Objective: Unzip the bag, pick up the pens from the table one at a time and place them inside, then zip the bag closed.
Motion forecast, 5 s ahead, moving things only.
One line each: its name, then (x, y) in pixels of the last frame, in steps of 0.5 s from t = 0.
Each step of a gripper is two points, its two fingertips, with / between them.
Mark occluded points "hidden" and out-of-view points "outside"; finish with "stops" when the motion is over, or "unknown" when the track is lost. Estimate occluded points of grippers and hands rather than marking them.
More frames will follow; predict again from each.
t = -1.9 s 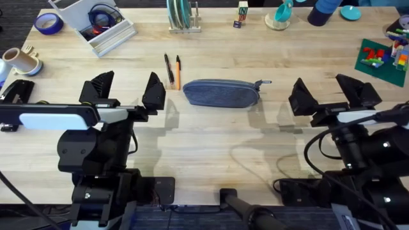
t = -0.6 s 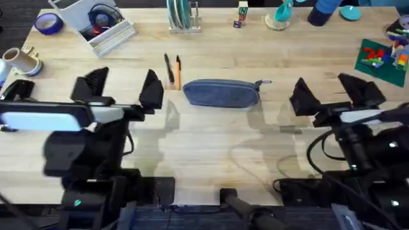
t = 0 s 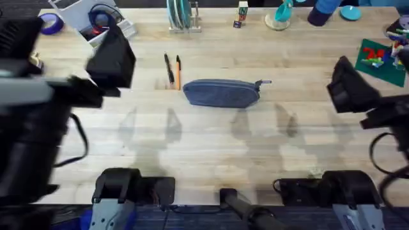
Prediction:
left gripper: (41, 19)/(115, 25) (13, 0)/(96, 0) (54, 0)/(118, 0) (75, 11)/(128, 22) (96, 22)/(138, 45) (115, 33)/(147, 65) (127, 43)/(152, 79) (142, 54)/(158, 93) (166, 70)/(174, 104) (186, 76)/(191, 109) (193, 80)/(197, 106)
right gripper: (343, 56)/(398, 51) (358, 40)/(408, 29) (352, 31)/(403, 13) (350, 31)/(401, 12) (348, 31)/(399, 11) (347, 31)/(397, 10) stops

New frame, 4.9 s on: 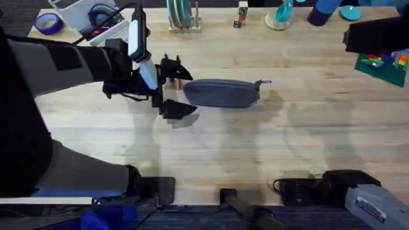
left gripper: (192, 79)/(197, 108) (193, 84)/(196, 98) (194, 86)/(195, 91) stops
right gripper: (346, 33)/(396, 10) (346, 33)/(396, 10) (342, 40)/(393, 12) (326, 59)/(368, 21) (305, 78)/(324, 38) (291, 88)/(293, 51) (283, 92)/(279, 57) (271, 96)/(263, 65) (268, 96)/(260, 65) (263, 98)/(254, 68) (262, 98)/(253, 68)

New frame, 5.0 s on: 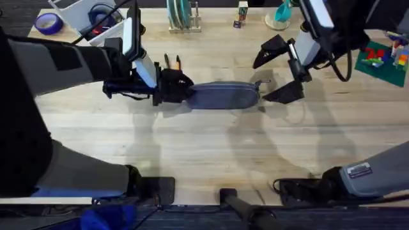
right gripper: (262, 98)/(253, 68) (262, 98)/(253, 69) (261, 97)/(253, 73) (258, 87)/(256, 84) (257, 87)/(255, 84) (255, 86)/(253, 83) (251, 85)/(250, 82) (240, 85)/(238, 82) (228, 85)/(227, 81) (217, 84)/(216, 81) (208, 85)/(206, 82)

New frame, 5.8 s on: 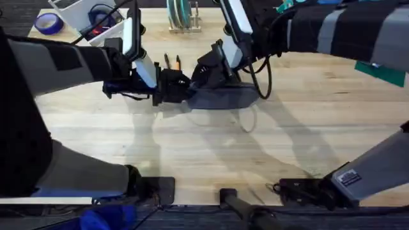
left gripper: (194, 86)/(195, 91) (194, 86)/(195, 91) (194, 84)/(195, 97) (192, 81)/(196, 105) (184, 74)/(190, 103) (166, 72)/(178, 105) (145, 70)/(166, 107) (130, 61)/(158, 103) stops
right gripper: (192, 86)/(190, 83) (195, 100)/(184, 73) (196, 102)/(182, 70) (197, 103)/(183, 71) (204, 98)/(194, 65) (227, 98)/(222, 61) (254, 104)/(253, 61) (268, 102)/(269, 66) (269, 90)/(269, 78) (267, 85)/(266, 82) (260, 86)/(258, 83)

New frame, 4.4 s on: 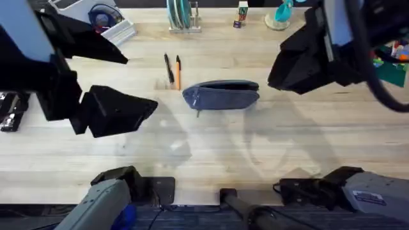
right gripper: (268, 85)/(268, 81) (261, 86)/(259, 83) (256, 84)/(253, 82) (251, 84)/(249, 82) (247, 86)/(245, 83) (244, 87)/(242, 85) (244, 90)/(242, 87) (244, 95)/(239, 84) (247, 99)/(238, 77) (246, 95)/(243, 73) (246, 90)/(249, 68)

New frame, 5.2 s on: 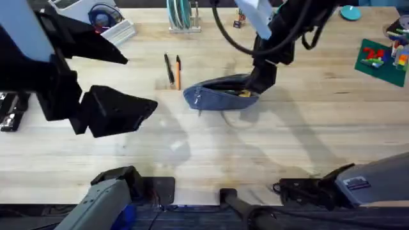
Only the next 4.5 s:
left gripper: (128, 61)/(157, 103) (128, 61)/(157, 103) (128, 61)/(157, 103) (128, 61)/(157, 103) (128, 61)/(157, 103) (128, 61)/(157, 103) (128, 61)/(157, 103) (136, 54)/(165, 97) (139, 41)/(167, 77) (133, 20)/(155, 40)
right gripper: (246, 89)/(251, 66) (257, 85)/(271, 57) (268, 82)/(291, 49) (281, 94)/(311, 65) (284, 97)/(315, 70) (284, 104)/(314, 78) stops

